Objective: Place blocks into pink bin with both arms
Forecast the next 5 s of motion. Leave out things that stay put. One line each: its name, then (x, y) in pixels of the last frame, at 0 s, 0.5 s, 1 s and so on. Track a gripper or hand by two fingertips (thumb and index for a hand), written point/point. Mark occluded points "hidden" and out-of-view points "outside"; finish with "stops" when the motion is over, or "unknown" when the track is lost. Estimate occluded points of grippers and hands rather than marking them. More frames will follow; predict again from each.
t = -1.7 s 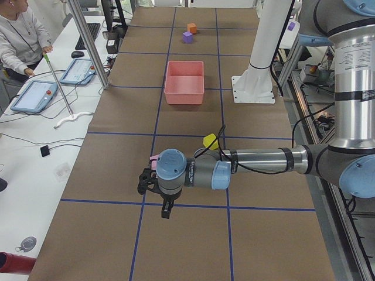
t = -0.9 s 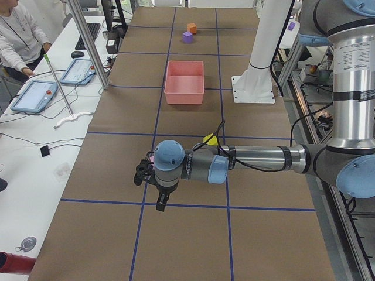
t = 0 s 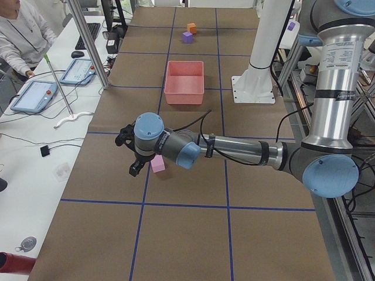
pink block: (158, 163) (158, 163) (158, 163) (158, 163) (158, 163) (157, 155) (156, 146) (158, 128) (167, 94) (180, 87) (186, 86)
human hand on the left: (33, 73)/(35, 76) (35, 67)/(37, 70) (37, 62)/(39, 65) (46, 43)/(50, 46) (57, 22)/(62, 26) (57, 22)/(61, 23) (57, 24)/(60, 21) (59, 25)/(61, 22) (60, 23)/(66, 24) (51, 14)/(56, 15) (37, 10)/(39, 8)
human hand on the right: outside outside (46, 29)/(48, 33) (52, 24)/(55, 26) (60, 18)/(62, 17) (60, 24)/(60, 24) (59, 29)/(58, 32) (60, 34)/(57, 38) stops
robot's left gripper: (137, 173)/(150, 156) (142, 161)/(149, 144) (148, 161)/(149, 145) (153, 166)/(153, 151) (155, 168)/(155, 154) (158, 169)/(158, 156) (158, 164)/(158, 155) (156, 133)/(158, 125) (169, 94)/(169, 86) (185, 78)/(185, 71) (185, 77)/(187, 67)
robot's right gripper: (183, 4)/outside (182, 6)/(179, 1) (181, 6)/(178, 2) (182, 7)/(179, 2) (182, 7)/(179, 2) (182, 7)/(179, 2) (182, 7)/(179, 2) (182, 7)/(179, 2) (182, 7)/(179, 2) (181, 9)/(179, 4) (181, 13)/(178, 9)

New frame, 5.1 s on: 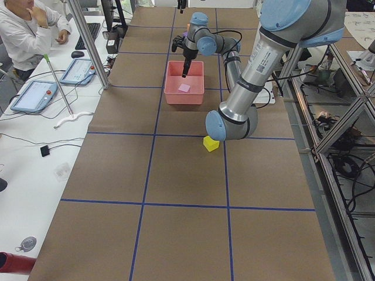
purple block: (187, 37) (187, 37) (187, 37) (187, 37) (186, 38) (183, 39) (177, 37) (173, 42) hidden hidden hidden
human hand on the left: (32, 11)/(32, 7) (31, 10)/(31, 5) (30, 9)/(30, 3) (29, 9)/(29, 2) (28, 9)/(29, 3) (28, 10)/(28, 5) (25, 12)/(21, 7) (23, 13)/(16, 8) stops
robot's left gripper: (183, 78)/(186, 68) (161, 100)/(170, 91) (147, 120)/(159, 111) (146, 123)/(158, 113) (146, 123)/(158, 113) (146, 123)/(158, 113) (148, 125)/(157, 113) (151, 127)/(158, 115) (158, 124)/(165, 112) (168, 126)/(175, 113) (182, 134)/(188, 121)
robot's right gripper: (181, 14)/(178, 10) (185, 22)/(181, 18) (188, 31)/(183, 26) (190, 36)/(185, 32) (191, 39)/(186, 35) (187, 41)/(184, 38) (177, 41)/(175, 38) (174, 46)/(175, 43) (178, 57)/(180, 52) (178, 54)/(180, 48) (172, 47)/(174, 40)

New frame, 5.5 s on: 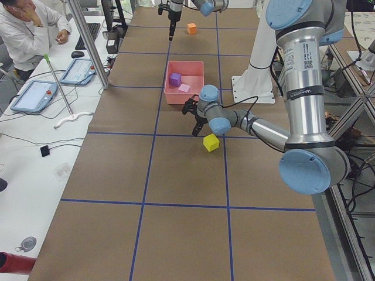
yellow block: (211, 142) (211, 142) (211, 142) (211, 142) (211, 142) (211, 142) (212, 138) (206, 122) (194, 97) (183, 71) (181, 73)
robot's left gripper: (198, 136)/(206, 125) (201, 138)/(212, 129) (200, 139)/(213, 132) (203, 141)/(216, 135) (205, 144)/(218, 138) (204, 148)/(216, 141) (208, 144)/(216, 139) (196, 129)/(203, 124) (179, 100)/(185, 94) (178, 77)/(182, 71) (184, 69)/(187, 62)
robot's right gripper: (170, 40)/(171, 34) (170, 36)/(170, 29) (170, 34)/(169, 27) (170, 33)/(169, 26) (170, 33)/(170, 26) (170, 33)/(170, 26) (169, 30)/(169, 24) (170, 25)/(169, 18) (176, 22)/(173, 16) (184, 19)/(181, 13) (192, 18)/(189, 12)

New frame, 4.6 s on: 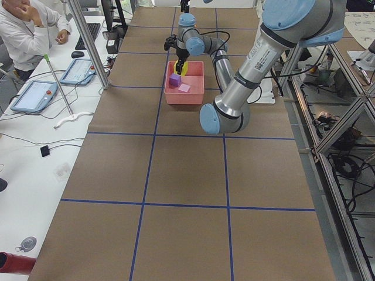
yellow block: (181, 68) (181, 74) (181, 79) (182, 83) stops
human hand on the left: (25, 12)/(18, 8) (27, 11)/(23, 6) (30, 11)/(27, 5) (31, 10)/(31, 3) (31, 9)/(31, 3) (30, 9)/(30, 3) stops
robot's left gripper: (179, 75)/(182, 69) (184, 68)/(187, 61) (183, 67)/(188, 58) (183, 69)/(188, 60) (183, 69)/(189, 61) (183, 70)/(189, 61) (183, 70)/(189, 61) (183, 70)/(189, 61) (183, 72)/(188, 63) (170, 82)/(177, 74) (157, 95)/(167, 87)
robot's right gripper: (185, 19)/(182, 13) (193, 18)/(190, 13) (192, 21)/(189, 16) (191, 23)/(188, 18) (191, 27)/(188, 22) (192, 30)/(189, 24) (193, 31)/(190, 26) (189, 32)/(187, 28) (175, 34)/(174, 31) (169, 37)/(169, 34) (172, 53)/(174, 49)

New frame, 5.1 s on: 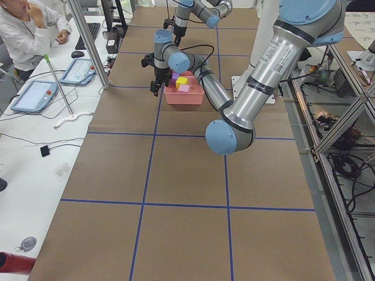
robot's left gripper: (156, 96)/(166, 88) (156, 97)/(166, 88) (156, 114)/(165, 105) (149, 137)/(158, 125) (149, 176)/(160, 160) (164, 196)/(173, 177) (181, 207)/(187, 187) (182, 211)/(188, 190) (178, 214)/(184, 193) stops
robot's right gripper: (174, 56)/(175, 52) (176, 59)/(179, 52) (171, 48)/(172, 40) (166, 30)/(165, 22) (172, 12)/(168, 6) (184, 4)/outside (189, 4)/outside (189, 4)/outside (190, 3)/outside (192, 3)/outside (193, 3)/outside

